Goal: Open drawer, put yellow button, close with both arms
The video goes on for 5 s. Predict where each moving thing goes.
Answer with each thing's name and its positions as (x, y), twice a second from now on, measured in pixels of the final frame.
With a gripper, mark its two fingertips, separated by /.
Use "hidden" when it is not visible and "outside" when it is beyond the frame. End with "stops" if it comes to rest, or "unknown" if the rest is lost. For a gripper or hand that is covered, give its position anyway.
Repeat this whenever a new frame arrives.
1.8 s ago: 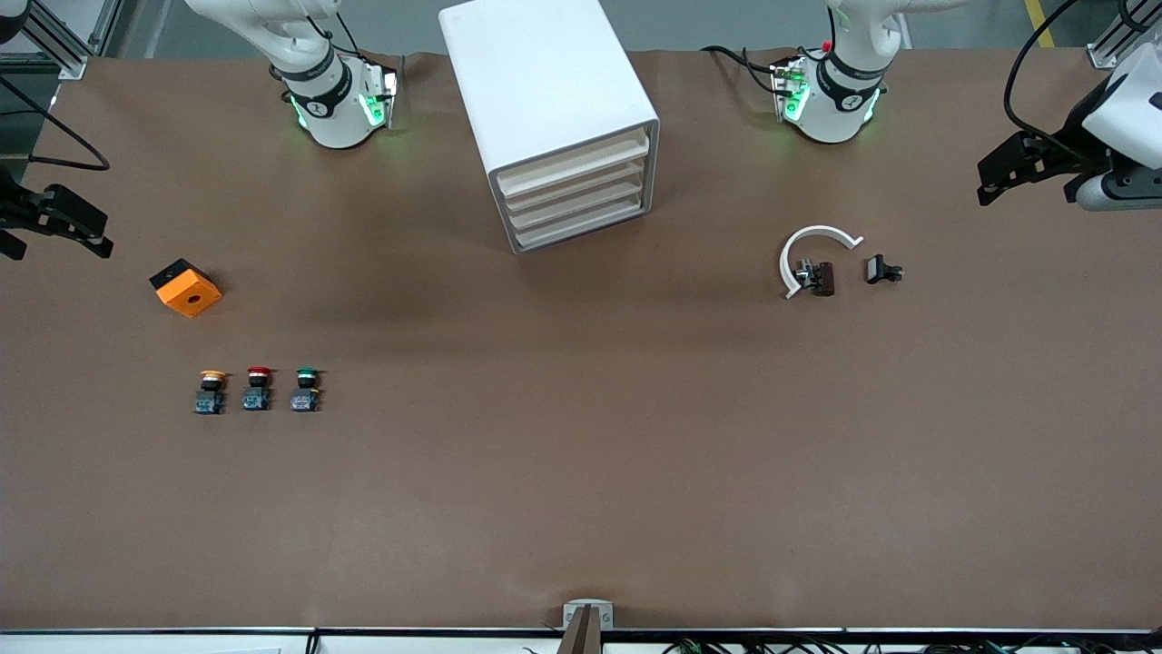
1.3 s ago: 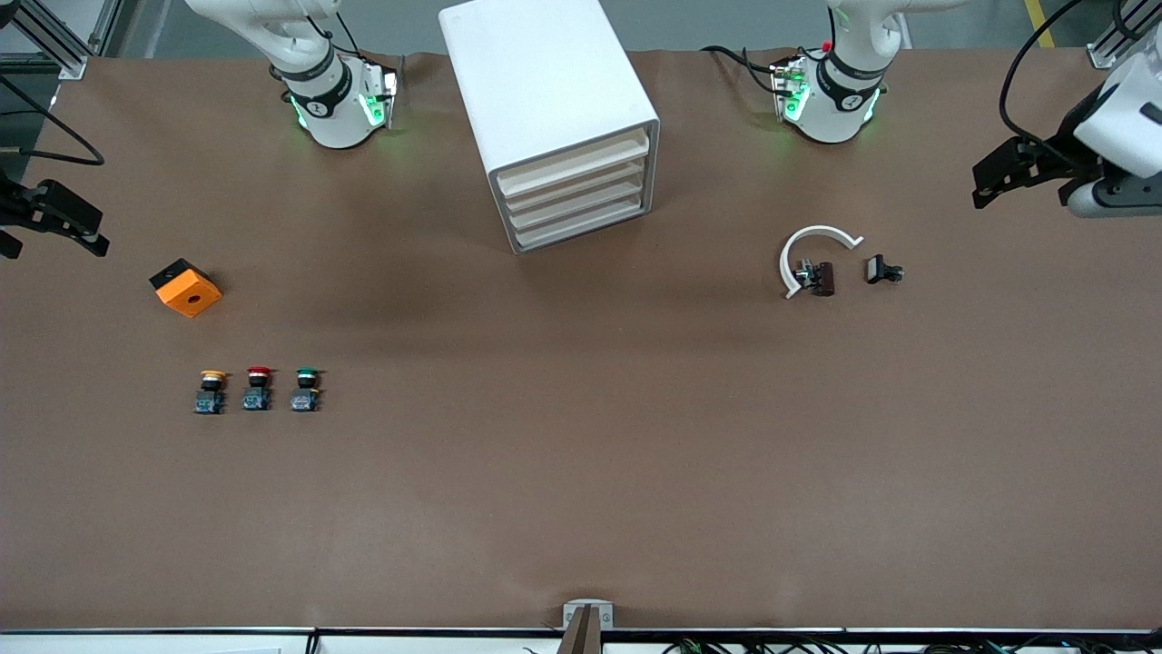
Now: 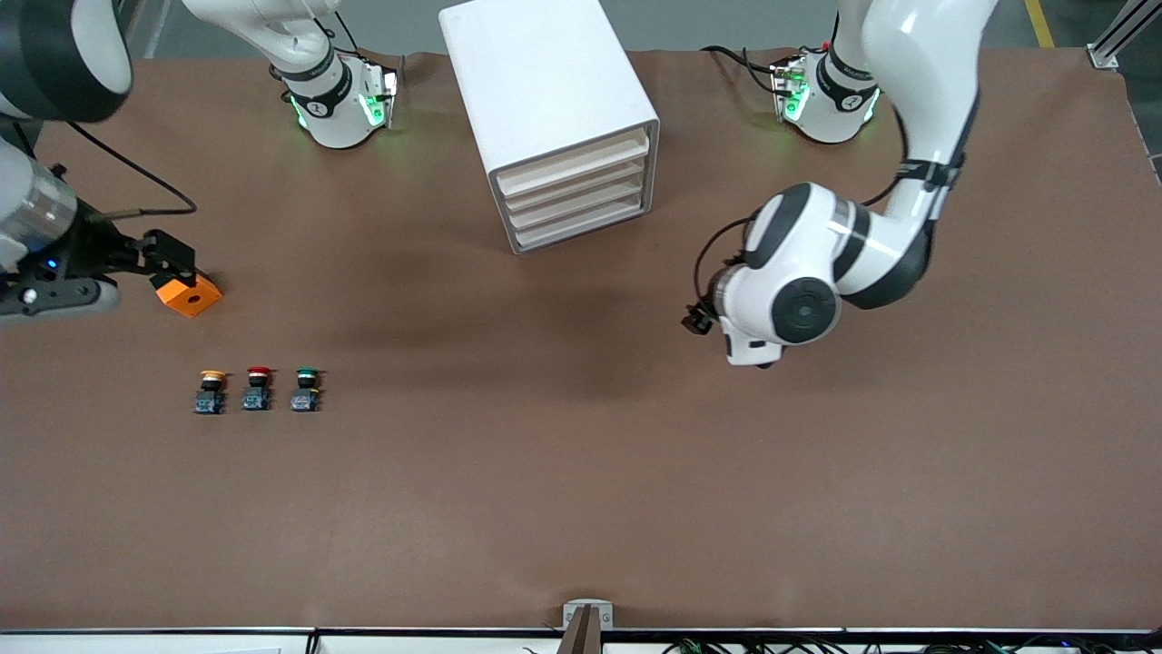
yellow button: (211, 392) (211, 392) (211, 392) (211, 392) (211, 392) (210, 395) (209, 358) (250, 289) (386, 229) (521, 210) (584, 222)
white drawer: (552, 94) (552, 94) (552, 94) (552, 94) (561, 122) (580, 178) (586, 198) stops
robot's left gripper: (689, 307)/(722, 265) (618, 261)/(624, 211) (590, 200)/(589, 162) (579, 171)/(576, 148) (582, 165)/(581, 160) (610, 228)/(609, 224) (619, 283)/(614, 253) (719, 356)/(712, 301) (823, 377)/(839, 317) (895, 346)/(942, 299) (912, 302)/(973, 272)
robot's right gripper: (116, 291)/(189, 282) (125, 335)/(189, 330) (130, 387)/(186, 379) (163, 402)/(216, 394) (175, 402)/(223, 394) (197, 405)/(218, 400) (185, 377)/(208, 373) (229, 286)/(255, 289) (382, 219)/(405, 234) (522, 196)/(539, 216) (575, 214)/(589, 232)

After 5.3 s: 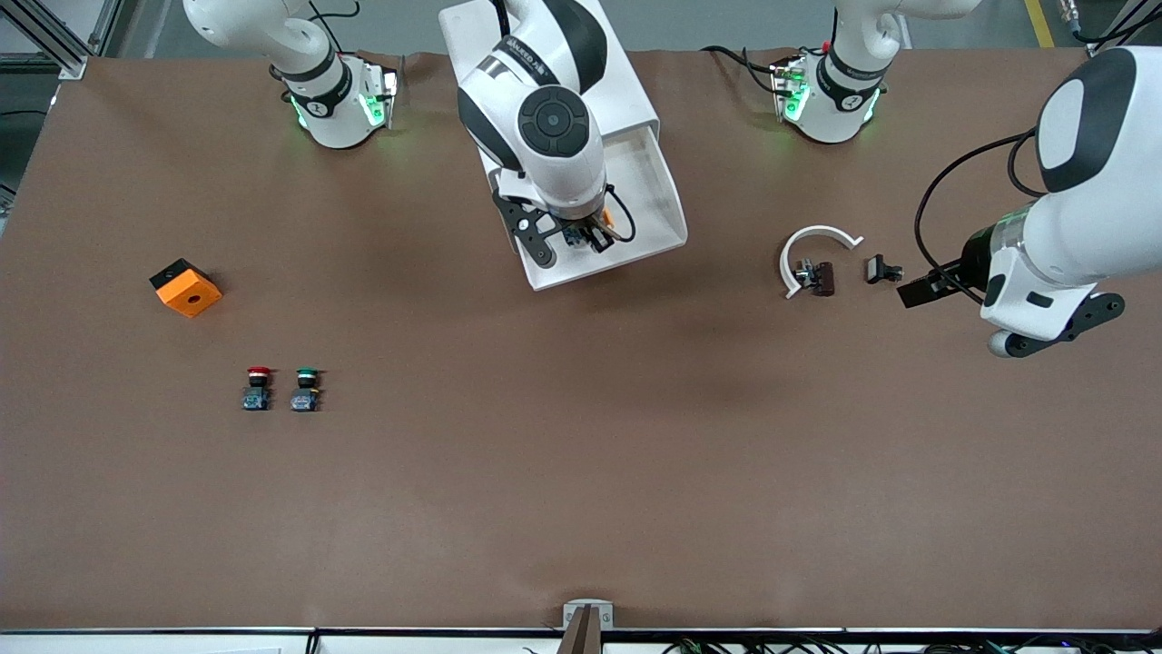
white drawer: (586, 198) (586, 198) (586, 196) (585, 192) (583, 188) (575, 163) (563, 127) (552, 94) stops
robot's left gripper: (905, 294)/(966, 267) (886, 287)/(946, 263) (783, 318)/(841, 305) (676, 317)/(729, 303) (608, 286)/(657, 267) (573, 232)/(620, 213) (556, 198)/(603, 178) (559, 198)/(604, 174) (664, 307)/(706, 271) (805, 366)/(850, 325) (937, 347)/(999, 316)
robot's right gripper: (578, 217)/(592, 236) (575, 215)/(593, 241) (502, 179)/(541, 227) (299, 184)/(359, 214) (160, 248)/(225, 259) (122, 283)/(184, 285) (90, 280)/(158, 281) (74, 238)/(148, 236) (69, 230)/(145, 228) stops

